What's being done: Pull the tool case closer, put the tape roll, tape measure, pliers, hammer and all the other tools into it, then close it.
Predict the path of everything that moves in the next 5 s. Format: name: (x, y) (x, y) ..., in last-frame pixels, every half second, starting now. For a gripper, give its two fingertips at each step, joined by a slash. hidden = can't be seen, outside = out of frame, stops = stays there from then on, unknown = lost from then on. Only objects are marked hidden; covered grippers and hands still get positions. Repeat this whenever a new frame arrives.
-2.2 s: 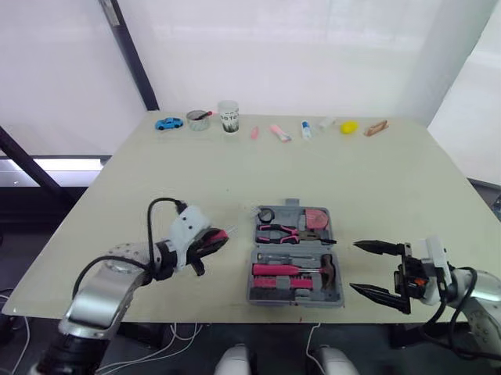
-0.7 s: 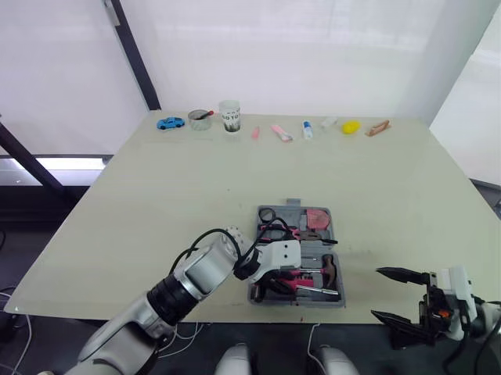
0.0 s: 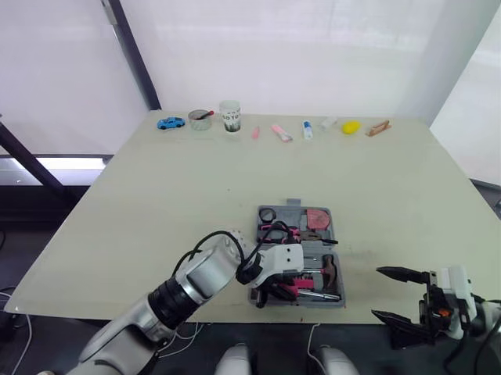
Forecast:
left gripper: (294, 284)/(296, 299) (299, 281)/(301, 313) (300, 271)/(302, 305) (299, 258)/(301, 285) (297, 259)/(298, 268) (297, 278)/(297, 282) (298, 289)/(298, 293) (301, 288)/(301, 292) (273, 244)/(273, 248) (200, 244)/(217, 259) (163, 252)/(187, 268)
right gripper: (376, 270)/(371, 311) (373, 271)/(369, 314) (373, 268)/(369, 311) (372, 265)/(368, 308) (371, 264)/(367, 306) (372, 264)/(367, 306) (373, 265)/(367, 305) (373, 260)/(366, 300) (381, 251)/(370, 285) (412, 261)/(391, 283) (438, 278)/(412, 294)

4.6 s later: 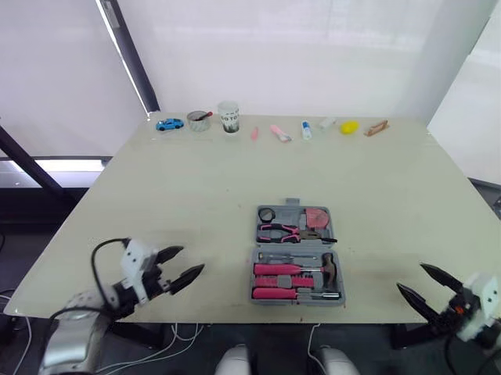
pink-handled screwdriver: (291, 294) (291, 294) (291, 294) (291, 295) (292, 294) (291, 294) (290, 294) (289, 302) (290, 305) stops
grey tool case: (296, 256) (295, 256) (296, 256) (296, 256) (296, 256) (296, 255) (295, 255) (297, 262) (296, 264) stops
left gripper: (184, 247)/(205, 264) (158, 253)/(183, 269) (187, 244)/(203, 257) (225, 236)/(230, 246) (240, 248)/(241, 250) (246, 248)/(247, 250) (258, 245)/(258, 248) (261, 248)/(260, 250) (259, 251)/(258, 253) (258, 254)/(257, 256) (256, 254)/(256, 257)
right gripper: (420, 264)/(396, 283) (443, 281)/(416, 297) (400, 259)/(382, 274) (349, 236)/(343, 247) (334, 244)/(334, 246) (329, 246)/(329, 248) (328, 246)/(328, 248) (331, 256)/(331, 258) (330, 257)/(330, 259) (330, 257)/(330, 259) (342, 243)/(338, 250)

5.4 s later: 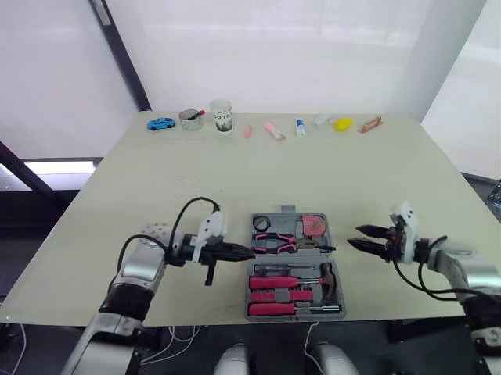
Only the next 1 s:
left gripper: (255, 253)/(255, 256) (266, 272)/(265, 276) (274, 288)/(273, 291)
right gripper: (355, 228)/(347, 240) (328, 225)/(324, 232) (305, 223)/(305, 225)

